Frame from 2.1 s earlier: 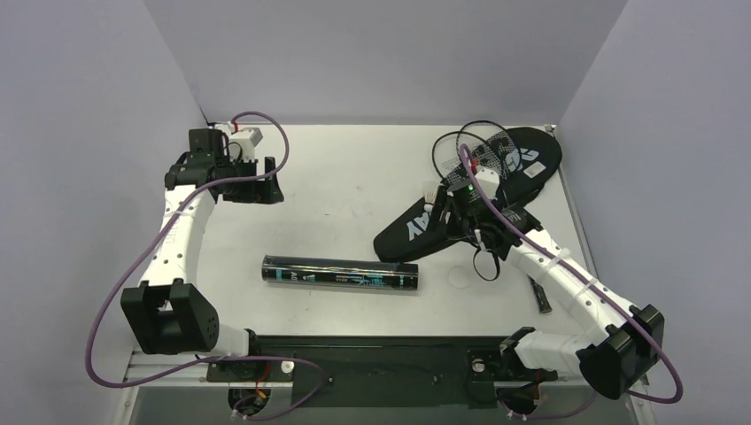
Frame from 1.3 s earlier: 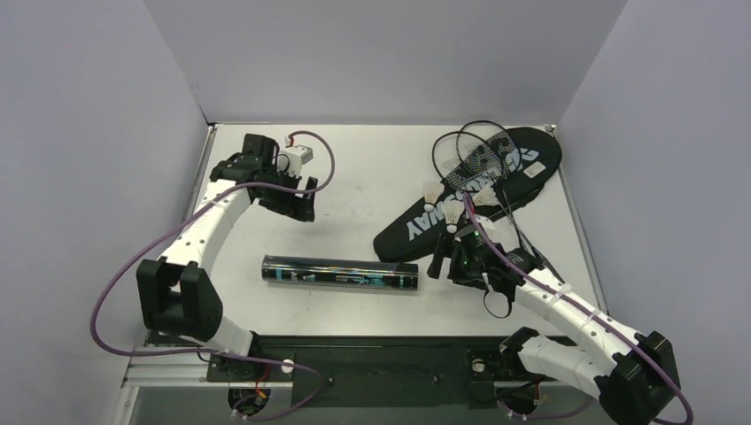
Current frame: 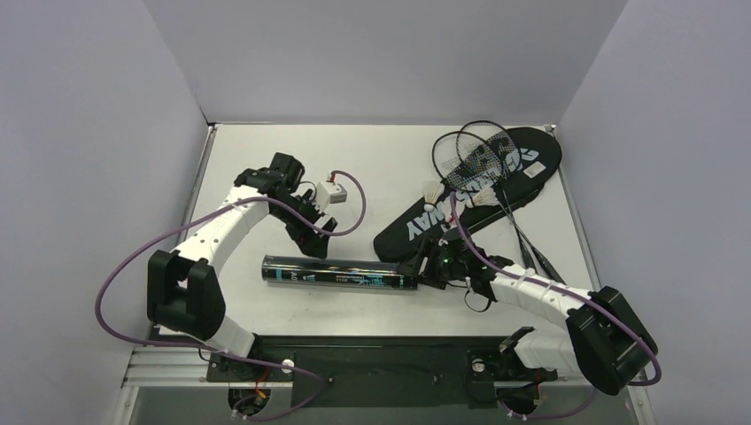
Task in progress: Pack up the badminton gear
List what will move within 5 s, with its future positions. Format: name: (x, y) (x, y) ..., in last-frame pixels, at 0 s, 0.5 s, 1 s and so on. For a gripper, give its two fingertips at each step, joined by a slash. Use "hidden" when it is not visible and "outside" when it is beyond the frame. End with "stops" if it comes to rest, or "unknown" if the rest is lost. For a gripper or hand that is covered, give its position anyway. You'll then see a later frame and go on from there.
black shuttlecock tube: (340, 272) (328, 267) (328, 265) (327, 265) (325, 266) (319, 264) (313, 259) stops
left gripper: (334, 220)/(323, 257) (341, 239)/(321, 268) (340, 247)/(319, 273) (335, 250)/(320, 277) (330, 251)/(322, 281) (325, 249)/(319, 280) (319, 245)/(315, 276) (318, 245)/(316, 276) (315, 244)/(319, 275) stops
right gripper: (401, 270)/(421, 282) (391, 259)/(408, 271) (389, 256)/(406, 268) (390, 251)/(406, 265) (389, 247)/(404, 261) (408, 226)/(423, 239) (443, 177)/(462, 190) (434, 156)/(458, 169) (421, 171)/(444, 180) (422, 192)/(444, 196) (424, 198)/(438, 201)

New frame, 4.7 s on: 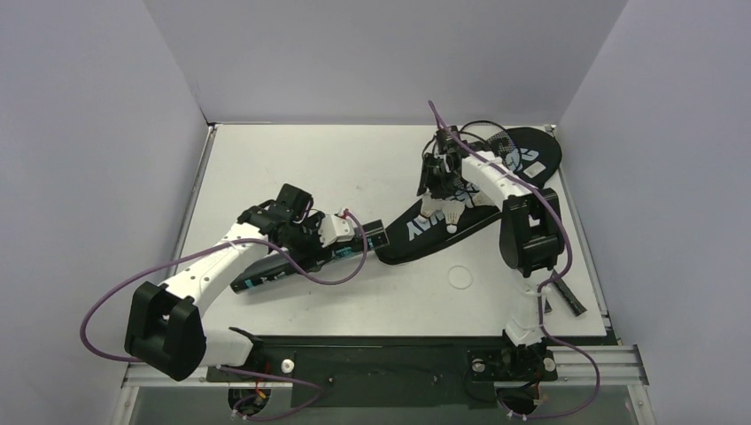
black shuttlecock tube: (310, 257) (311, 257) (315, 257) (323, 257) (325, 261) (323, 263) (319, 267) (322, 264) stops
white feather shuttlecock: (428, 207) (432, 210) (427, 207) (421, 218) (411, 222) (403, 220) (391, 224) (401, 237) (409, 247) (407, 252) (404, 254)
right gripper: (419, 195)/(438, 198) (428, 201)/(439, 204) (424, 202)/(431, 204) (418, 212)/(425, 216) (406, 215)/(414, 221) (395, 213)/(405, 221) (382, 216)/(394, 225) (397, 232)/(406, 240) (415, 245)/(419, 251) (409, 251)/(414, 259) (399, 250)/(408, 259)

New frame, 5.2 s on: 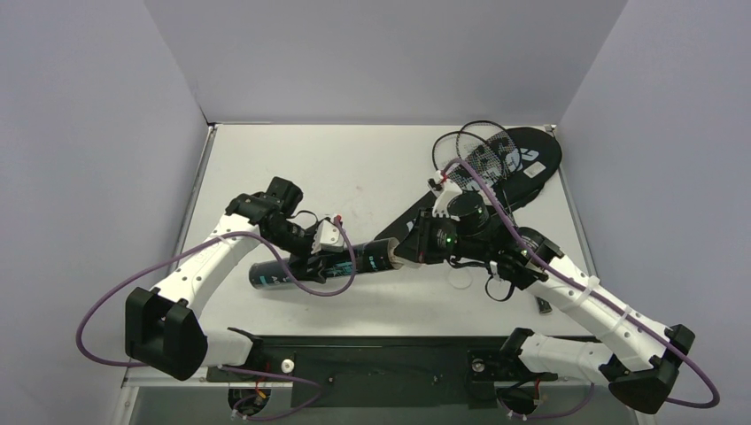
white feather shuttlecock: (402, 255) (398, 251) (397, 244) (393, 241) (392, 242) (390, 242) (390, 245) hidden hidden hidden hidden
white feather shuttlecock: hidden hidden hidden hidden hidden (455, 215) (455, 215) (455, 215) (455, 215) (451, 222) (438, 215)
right gripper: (394, 250)/(406, 259) (392, 242)/(414, 258) (411, 242)/(429, 255) (402, 247)/(419, 259) (436, 224)/(452, 237) (450, 182)/(467, 198) (453, 177)/(473, 192) (451, 181)/(471, 195) (449, 184)/(469, 199) (451, 201)/(461, 209) (444, 199)/(454, 208)

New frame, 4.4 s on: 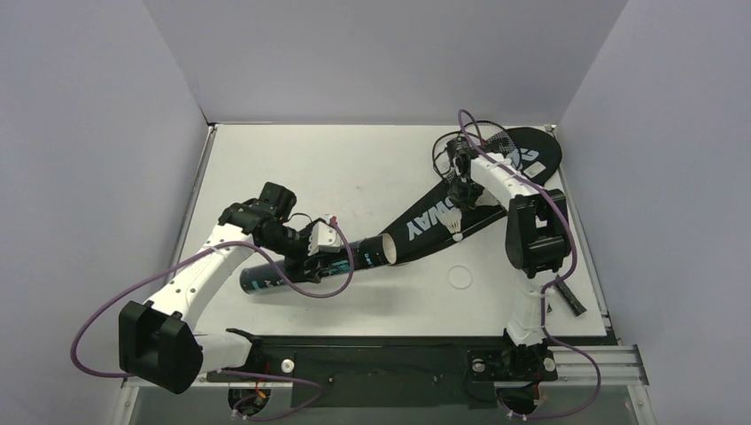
black shuttlecock tube: (318, 264) (320, 261) (323, 258) (325, 256) stops
white feather shuttlecock: (453, 223) (440, 216) (426, 209) (414, 204) (405, 212) (398, 218) (394, 220) (393, 222) (393, 222) hidden hidden
left gripper: (313, 250)/(317, 282) (315, 248)/(320, 279) (316, 246)/(323, 277) (317, 244)/(325, 274) stops
right gripper: (452, 201)/(462, 209) (445, 199)/(455, 208) (438, 197)/(447, 206) (430, 197)/(440, 207) (421, 204)/(435, 216) (414, 210)/(431, 224) (398, 222)/(416, 234) (412, 218)/(428, 233) (404, 221)/(421, 235) (393, 223)/(408, 239) (397, 218)/(412, 235)

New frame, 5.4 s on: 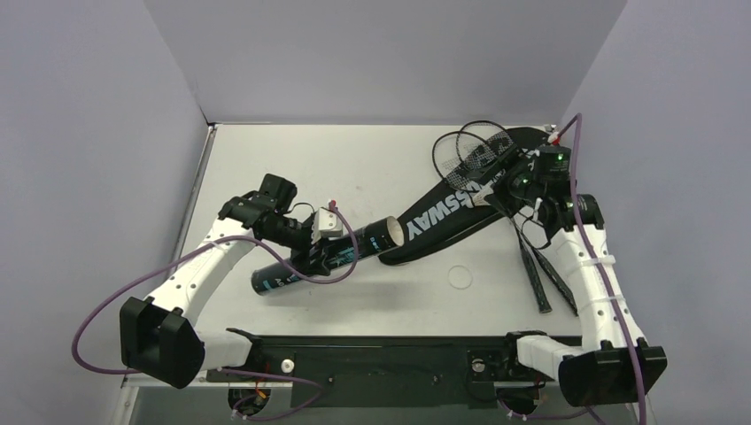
white feather shuttlecock: (487, 197) (487, 197) (487, 197) (485, 202) (482, 207) (459, 218) (435, 230) (411, 242) (403, 241) stops
right gripper: (478, 178)/(490, 203) (495, 175)/(507, 203) (494, 177)/(506, 204) (488, 187)/(499, 205) (482, 197)/(493, 205) (457, 209)/(469, 218) (431, 222)/(445, 232) (405, 234)/(420, 245) (393, 232)/(414, 244) (395, 226)/(420, 240) (422, 220)/(442, 238)

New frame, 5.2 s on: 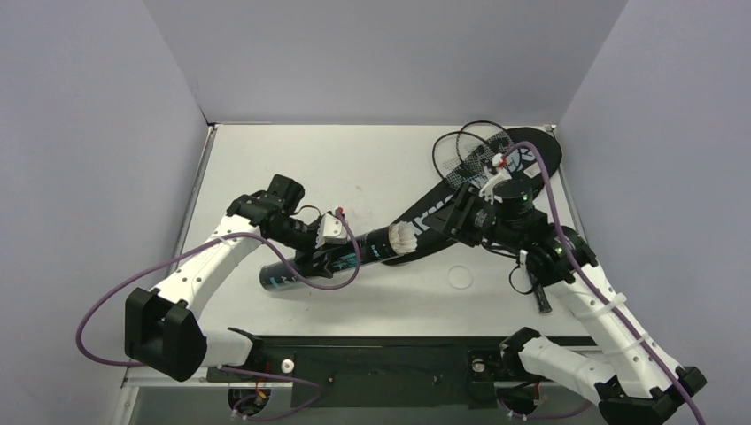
right gripper: (431, 218)/(449, 237) (402, 235)/(427, 249) (396, 226)/(411, 245) (392, 221)/(406, 242) (410, 217)/(434, 236) (403, 233)/(427, 247) (401, 241)/(422, 254) (398, 237)/(413, 252) (394, 230)/(404, 249) (434, 222)/(453, 242) (446, 257)/(468, 267)

